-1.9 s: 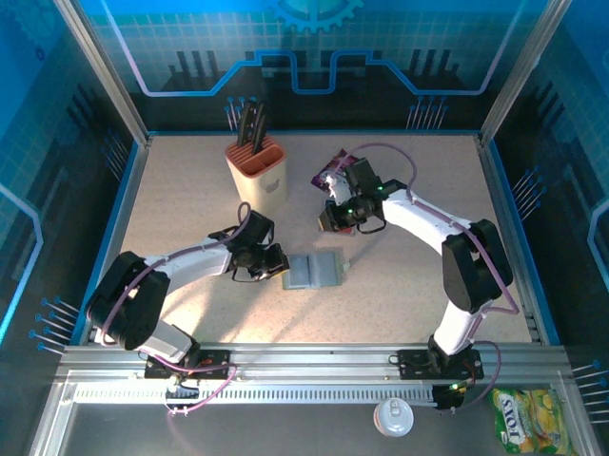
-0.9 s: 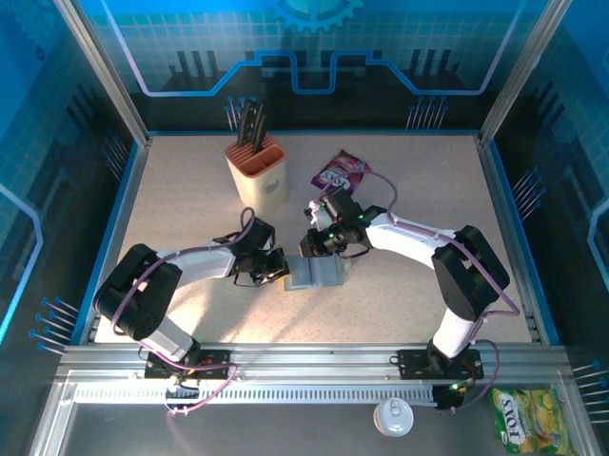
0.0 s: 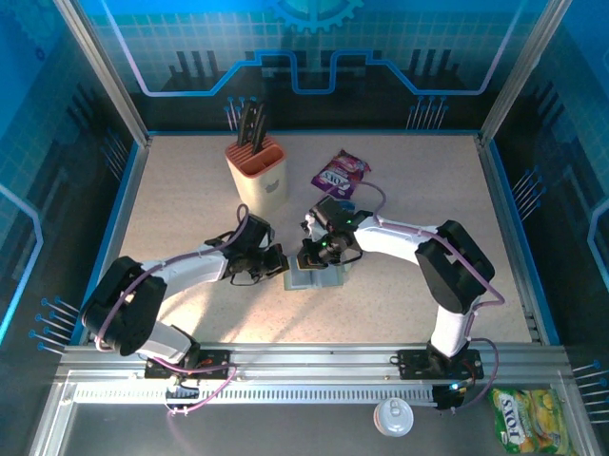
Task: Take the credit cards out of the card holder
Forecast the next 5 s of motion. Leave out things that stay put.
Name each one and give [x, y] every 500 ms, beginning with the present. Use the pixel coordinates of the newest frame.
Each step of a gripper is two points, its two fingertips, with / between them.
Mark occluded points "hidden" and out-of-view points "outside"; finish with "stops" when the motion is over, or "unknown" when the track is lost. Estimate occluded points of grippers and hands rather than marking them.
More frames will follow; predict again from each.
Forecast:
robot's left gripper: [287, 268]/[287, 268] [284, 277]/[285, 277] [284, 278]/[285, 278] [284, 278]/[285, 278] [284, 278]/[285, 277] [282, 278]/[282, 278] [288, 272]/[290, 271] [294, 272]/[298, 269] [299, 270]/[303, 268] [303, 265]/[306, 263] [317, 261]/[321, 259]
robot's right gripper: [300, 268]/[302, 268] [301, 271]/[304, 271] [298, 272]/[305, 273] [301, 273]/[308, 273] [308, 273]/[315, 273] [309, 273]/[315, 273] [308, 272]/[314, 274] [308, 273]/[314, 274] [308, 273]/[314, 274] [316, 262]/[323, 263] [325, 259]/[332, 260]

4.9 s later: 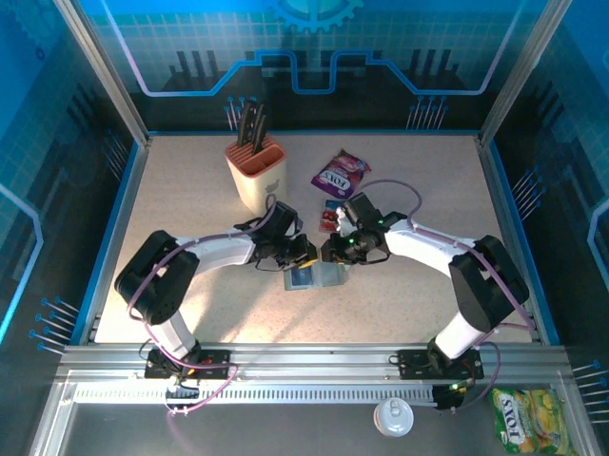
robot's left gripper: [314, 261]/[317, 259] [323, 262]/[328, 259] [321, 263]/[330, 259] [323, 258]/[332, 254] [306, 260]/[313, 256] [290, 267]/[295, 264] [291, 269]/[293, 268] [291, 272]/[292, 272] stops
robot's right gripper: [323, 259]/[330, 260] [331, 259]/[338, 260] [333, 258]/[341, 259] [335, 254]/[343, 255] [318, 257]/[325, 257] [304, 263]/[311, 263] [302, 262]/[310, 263] [302, 264]/[309, 264] stops

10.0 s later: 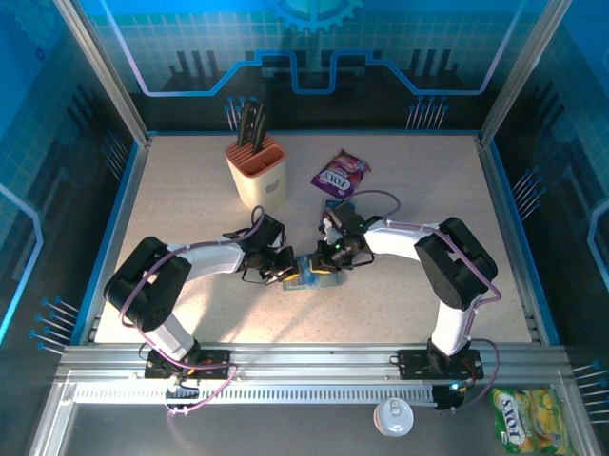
blue credit card: [308, 270] [314, 266] [324, 251] [335, 237] [341, 219] [343, 201] [342, 204] [340, 207] hidden hidden hidden
robot's left gripper: [297, 274]/[297, 274] [297, 274]/[297, 274] [296, 273]/[296, 273] [296, 266]/[299, 265] [291, 255]/[294, 254] [291, 246]/[294, 245] [290, 243]/[293, 242] [290, 244]/[294, 242] [286, 253]/[289, 251] [283, 265]/[286, 263] [285, 270]/[288, 268]
robot's right gripper: [313, 270]/[315, 270] [317, 265]/[317, 265] [325, 254]/[326, 254] [339, 236]/[339, 236] [347, 225]/[347, 225] [347, 196]/[347, 196] [346, 196]/[346, 196] [346, 201]/[347, 197] [344, 208]/[346, 204] [327, 226]/[330, 224] [302, 248]/[307, 246]

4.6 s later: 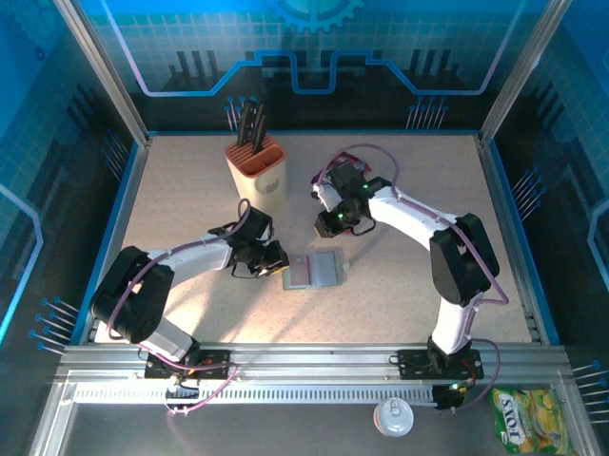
robot's left gripper: [284, 267]/[287, 266] [284, 272]/[286, 271] [285, 273]/[286, 273] stops
robot's right gripper: [320, 232]/[324, 230] [301, 252]/[307, 250] [300, 260]/[305, 259] [298, 262]/[301, 262] [299, 268]/[302, 268] [299, 268]/[302, 269] [297, 269]/[303, 269] [294, 268]/[300, 269] [294, 267]/[301, 268] [294, 269]/[303, 270] [295, 269]/[305, 271]

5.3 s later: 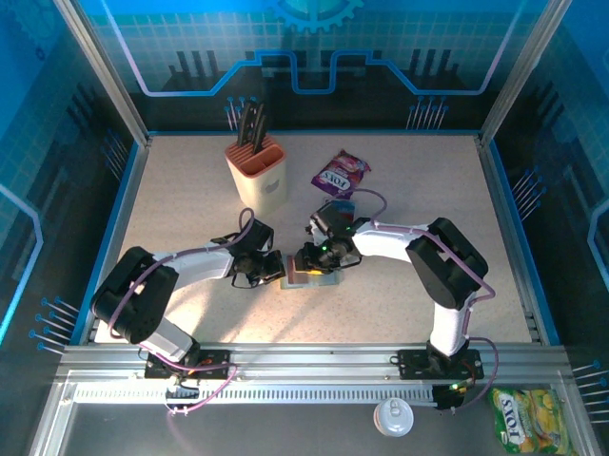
robot's left gripper: [282, 276]/[282, 276] [280, 275]/[280, 275] [288, 270]/[291, 268] [291, 271]/[294, 269] [292, 272]/[296, 270] [293, 271]/[296, 270] [292, 270]/[299, 265] [295, 267]/[299, 265] [299, 261]/[303, 258] [311, 259]/[314, 257] [319, 260]/[324, 257]
robot's right gripper: [298, 270]/[308, 271] [300, 269]/[310, 272] [301, 269]/[309, 271] [301, 268]/[309, 271] [301, 268]/[308, 271] [302, 268]/[308, 271] [302, 268]/[309, 271] [302, 268]/[309, 271] [307, 259]/[314, 263] [318, 251]/[325, 254] [325, 249]/[332, 253]

